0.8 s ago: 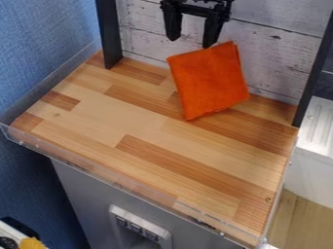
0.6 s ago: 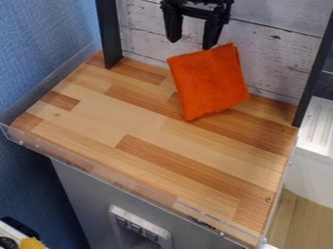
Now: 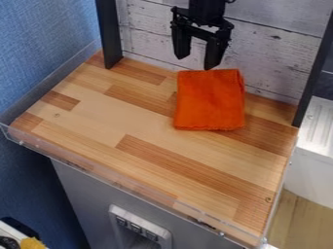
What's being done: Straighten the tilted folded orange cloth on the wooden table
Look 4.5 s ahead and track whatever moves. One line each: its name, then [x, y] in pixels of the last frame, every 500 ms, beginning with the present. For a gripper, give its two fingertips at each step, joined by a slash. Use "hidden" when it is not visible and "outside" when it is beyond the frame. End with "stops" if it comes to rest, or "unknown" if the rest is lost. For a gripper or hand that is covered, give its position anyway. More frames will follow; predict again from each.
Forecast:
folded orange cloth: [210, 100] [210, 99] [213, 98] [216, 97] [220, 97] [222, 97] [220, 97] [217, 97] [214, 97] [211, 96]
black robot gripper: [181, 58]/[209, 69] [187, 53]/[212, 66] [193, 50]/[216, 64] [197, 49]/[219, 64] [200, 50]/[222, 64] [202, 50]/[225, 65] [198, 49]/[220, 64] [194, 50]/[216, 65] [191, 49]/[213, 64] [188, 48]/[210, 62]

